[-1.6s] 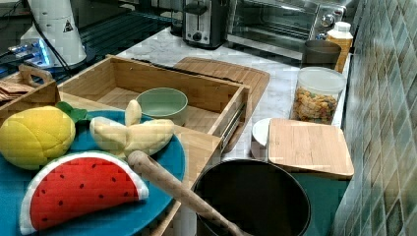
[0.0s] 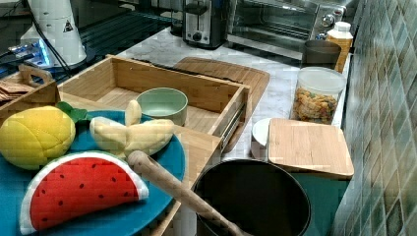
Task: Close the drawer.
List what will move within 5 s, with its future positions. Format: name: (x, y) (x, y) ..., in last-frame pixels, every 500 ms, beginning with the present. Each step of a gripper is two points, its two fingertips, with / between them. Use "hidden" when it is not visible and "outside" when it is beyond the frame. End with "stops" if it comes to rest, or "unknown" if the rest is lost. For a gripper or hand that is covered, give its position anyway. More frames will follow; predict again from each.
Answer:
wooden drawer with black handle: (154, 104) (154, 104) (154, 104) (149, 108) (144, 112) (140, 116) (122, 132) (105, 148) (101, 153) stops
light green bowl: (162, 108) (162, 108) (162, 108) (157, 111) (153, 115) (149, 119) hidden hidden hidden hidden hidden
black robot gripper: outside outside (223, 58)/(225, 56) (214, 68)/(216, 66) (205, 79)/(207, 76) (195, 89)/(197, 87) (180, 107)/(182, 104) (165, 123)/(168, 120) (163, 127)/(165, 124) stops

